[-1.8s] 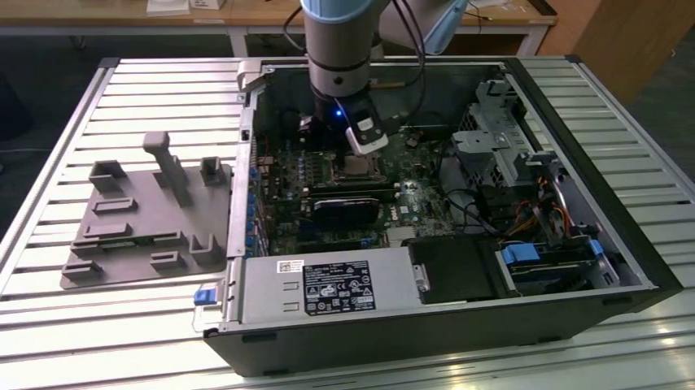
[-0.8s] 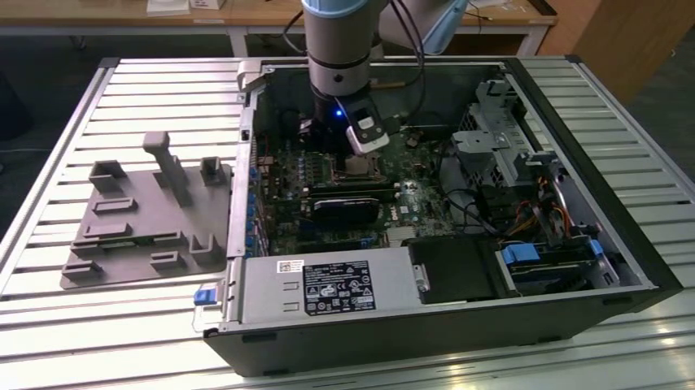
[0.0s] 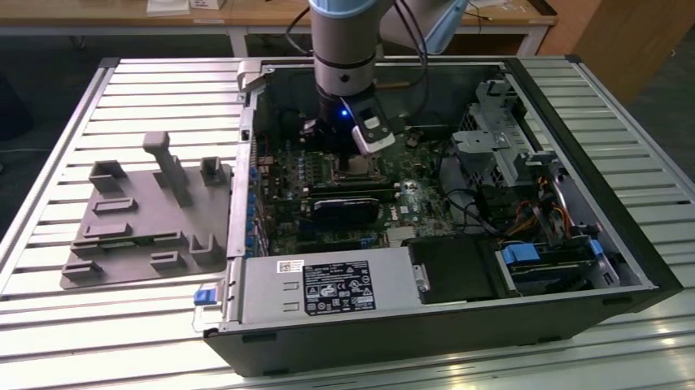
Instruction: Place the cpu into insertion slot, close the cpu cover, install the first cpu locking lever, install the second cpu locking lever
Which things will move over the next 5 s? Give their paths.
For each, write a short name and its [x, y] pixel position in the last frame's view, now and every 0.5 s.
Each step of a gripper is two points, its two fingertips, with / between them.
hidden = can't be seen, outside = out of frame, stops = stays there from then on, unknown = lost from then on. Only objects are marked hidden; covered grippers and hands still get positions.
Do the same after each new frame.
gripper: [344, 169]/[344, 169] [348, 169]/[348, 169] [354, 168]/[353, 168] [355, 167]/[354, 167] [355, 163]/[355, 163] stops

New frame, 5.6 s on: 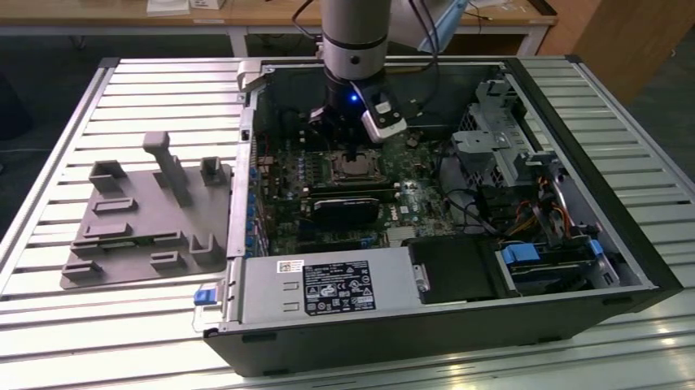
gripper: [352, 161]/[351, 161] [344, 161]/[343, 161] [335, 162]/[335, 162] [328, 162]/[328, 162] [325, 162]/[325, 162] [325, 160]/[325, 160] [325, 157]/[325, 157] [325, 154]/[325, 154] [325, 153]/[325, 153] [323, 148]/[322, 148] [320, 145]/[319, 145]

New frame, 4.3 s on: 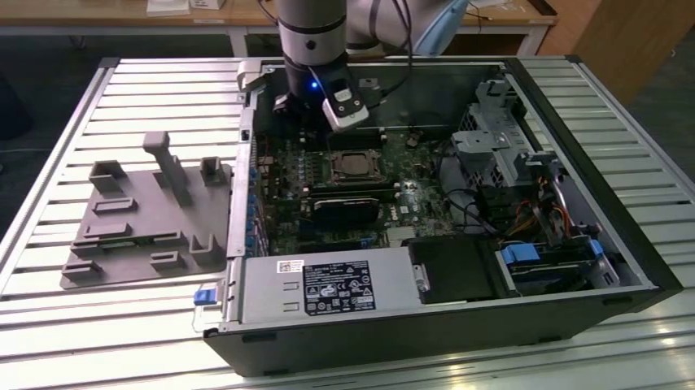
metal cpu locking lever: [319, 142] [321, 141] [323, 140] [325, 139] [328, 139] [333, 140] [339, 142] [344, 143] [350, 144] stops
gripper: [324, 150]/[323, 150] [321, 147]/[320, 147] [318, 143]/[318, 143] [317, 138]/[317, 138] [317, 136]/[316, 136] [318, 135]/[318, 135] [323, 134]/[322, 134] [329, 134]/[328, 134] [334, 134]/[333, 134] stops

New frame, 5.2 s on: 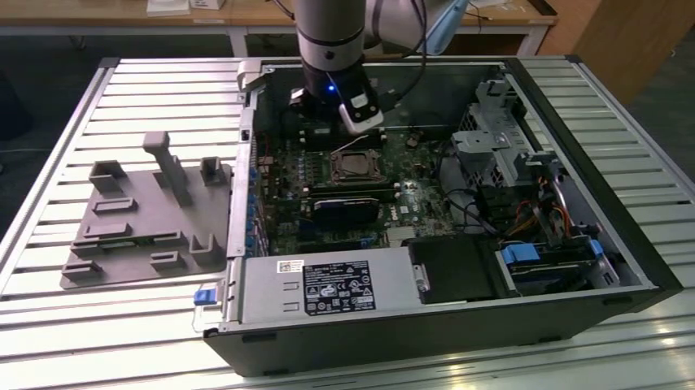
gripper: [336, 137]/[336, 137] [338, 138]/[338, 138] [341, 139]/[340, 139] [344, 140]/[344, 140] [348, 140]/[348, 140] [350, 141]/[349, 141] [351, 142]/[351, 142] stops

